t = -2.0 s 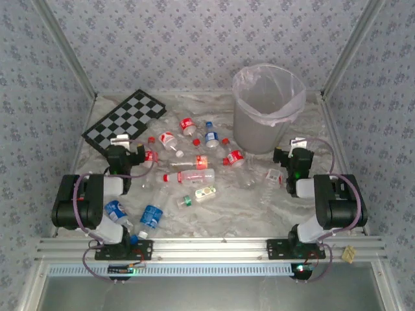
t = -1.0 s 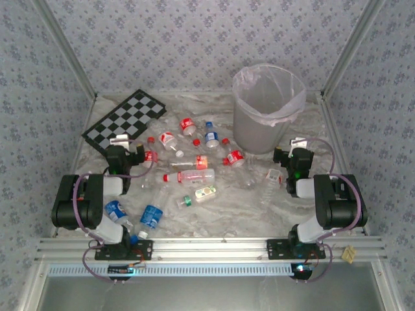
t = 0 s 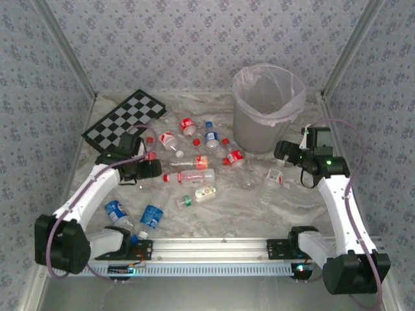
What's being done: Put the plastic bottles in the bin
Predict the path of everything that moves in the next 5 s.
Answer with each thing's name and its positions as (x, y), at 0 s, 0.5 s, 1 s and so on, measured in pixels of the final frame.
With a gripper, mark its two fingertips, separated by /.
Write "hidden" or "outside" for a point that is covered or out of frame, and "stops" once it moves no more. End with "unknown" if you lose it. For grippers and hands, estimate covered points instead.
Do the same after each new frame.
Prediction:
red-label bottle with red cap: (150, 164) (149, 164) (159, 155) (203, 133) (218, 137) (221, 128) (232, 114) (245, 111) (258, 109) (260, 111) (259, 114)
robot's left gripper: (138, 174)/(157, 171) (141, 181)/(156, 178) (144, 168)/(155, 167) (202, 155)/(210, 157) (213, 155)/(220, 157) (211, 153)/(222, 157) (189, 150)/(208, 157) (158, 173)/(181, 178) (143, 188)/(167, 190) (139, 199)/(164, 199) (139, 206)/(164, 207)
robot's right gripper: (280, 149)/(303, 157) (275, 152)/(297, 157) (258, 139)/(276, 141) (218, 129)/(234, 129) (217, 127)/(232, 129) (219, 125)/(228, 126) (254, 85)/(264, 85) (272, 77)/(281, 78) (260, 103)/(268, 102) (254, 113)/(272, 110) (268, 87)/(294, 86)

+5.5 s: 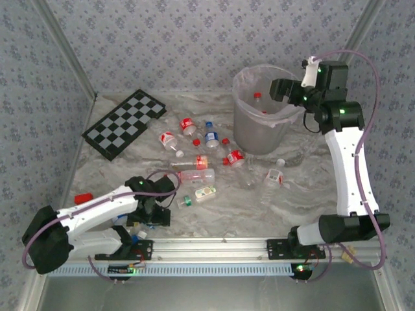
blue-label bottle with white cap: (154, 211) (155, 205) (180, 150) (205, 134) (220, 130) (236, 115) (275, 79) (272, 96) (269, 112) (268, 118) (267, 120)
robot's left gripper: (138, 224)/(163, 224) (146, 221)/(160, 220) (169, 170)/(181, 169) (209, 148)/(217, 148) (212, 148)/(220, 148) (199, 150)/(218, 150) (159, 170)/(182, 166) (145, 185)/(168, 179) (139, 194)/(163, 187) (126, 207)/(151, 198) (113, 219)/(137, 206)
robot's right gripper: (275, 86)/(301, 90) (270, 96)/(293, 99) (237, 113)/(255, 108) (211, 128)/(228, 122) (210, 124)/(221, 122) (224, 108)/(234, 106) (271, 64)/(282, 65) (266, 94)/(275, 94) (265, 113)/(274, 113) (262, 102)/(284, 101) (265, 95)/(290, 95)

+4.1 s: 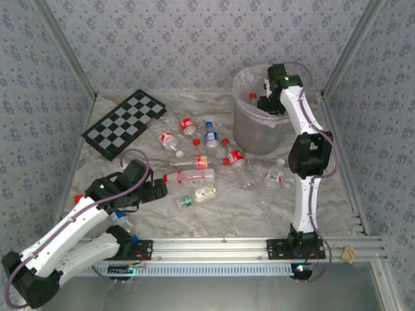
blue-label bottle with blue cap: (119, 216) (119, 216) (119, 216) (122, 214) (142, 202) (157, 193) (161, 188) (169, 178) (196, 142) (210, 140) (218, 131)
robot's left gripper: (137, 196)/(161, 189) (122, 210)/(147, 200) (112, 219)/(135, 205) (117, 219)/(140, 206) (140, 200)/(163, 187) (145, 209)/(166, 196) (159, 214)/(175, 203) (169, 186)/(181, 179) (194, 152)/(203, 150) (211, 150)/(218, 151) (211, 148)/(219, 149)
robot's right gripper: (263, 113)/(275, 112) (264, 95)/(287, 94) (265, 95)/(290, 95) (268, 91)/(292, 92) (268, 91)/(291, 93) (270, 90)/(293, 92) (268, 92)/(291, 94) (248, 105)/(267, 102) (218, 133)/(230, 130) (205, 128)/(219, 128) (210, 128)/(218, 128)

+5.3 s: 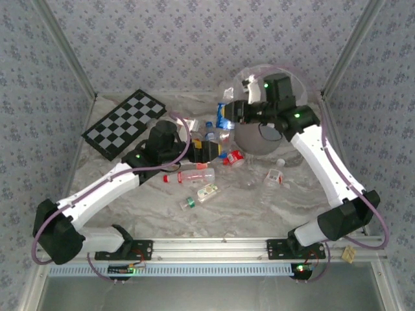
blue-label bottle with blue cap: (225, 121) (277, 67) (277, 86) (276, 105) (272, 115) stops
clear white-label bottle with white cap: (272, 182) (272, 182) (272, 182) (272, 182) (272, 182) (272, 182) (272, 182) (272, 182) (272, 182) (274, 167) (275, 148)
robot's left gripper: (205, 146)/(220, 148) (186, 155)/(205, 157) (169, 171)/(190, 170) (167, 174)/(186, 172) (166, 175)/(185, 173) (168, 174)/(187, 171) (172, 168)/(193, 166) (174, 167)/(194, 165) (175, 168)/(195, 166) (177, 165)/(196, 162) (181, 159)/(200, 156)
robot's right gripper: (223, 112)/(230, 112) (277, 58)/(285, 58) (277, 67)/(285, 67) (270, 102)/(277, 101) (264, 106)/(281, 104) (278, 85)/(304, 86) (285, 153)/(302, 160) (265, 170)/(285, 182) (266, 175)/(282, 183) (271, 176)/(282, 182) (270, 151)/(280, 152)

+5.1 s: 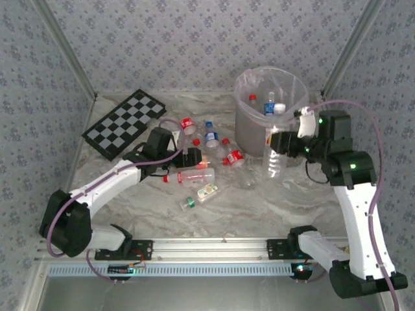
clear white-label bottle with white cap: (276, 144) (295, 80) (287, 81) (285, 88) (282, 94) (280, 101) (277, 110) stops
robot's left gripper: (181, 159)/(200, 157) (176, 160)/(195, 158) (170, 168)/(190, 165) (171, 169)/(190, 166) (171, 169)/(190, 167) (171, 169)/(190, 166) (170, 170)/(190, 167) (160, 162)/(181, 154) (162, 153)/(181, 144) (162, 153)/(178, 145) (166, 144)/(177, 140)
robot's right gripper: (271, 138)/(282, 138) (289, 77)/(300, 78) (283, 73)/(292, 73) (276, 91)/(294, 91) (280, 81)/(300, 80) (280, 82)/(291, 82) (280, 101)/(291, 101) (277, 87)/(303, 89) (272, 122)/(295, 124) (270, 135)/(291, 136) (271, 137)/(292, 139)

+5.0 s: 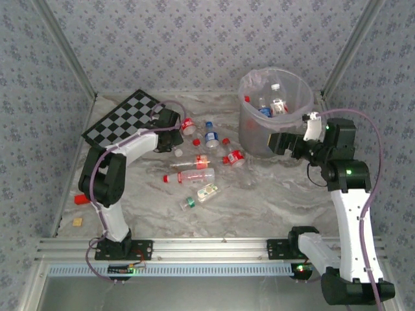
red-and-white-label bottle with white cap: (165, 136) (163, 137) (161, 139) (170, 138) (194, 141) (204, 144) (207, 139) (255, 87) (292, 86) hidden hidden
robot's left gripper: (166, 145)/(177, 140) (155, 143)/(175, 134) (160, 150)/(172, 143) (160, 138)/(170, 133) (190, 148)/(198, 149) (201, 153)/(209, 157) (200, 148)/(213, 156) (187, 145)/(205, 154) (184, 153)/(202, 159) (180, 156)/(199, 161) (184, 160)/(203, 164)
robot's right gripper: (271, 137)/(292, 139) (271, 133)/(292, 136) (271, 135)/(291, 138) (267, 128)/(286, 132) (228, 113)/(246, 113) (208, 116)/(223, 119) (212, 112)/(221, 114) (265, 58)/(277, 60) (298, 55)/(311, 57) (285, 93)/(296, 94) (279, 101)/(289, 101)

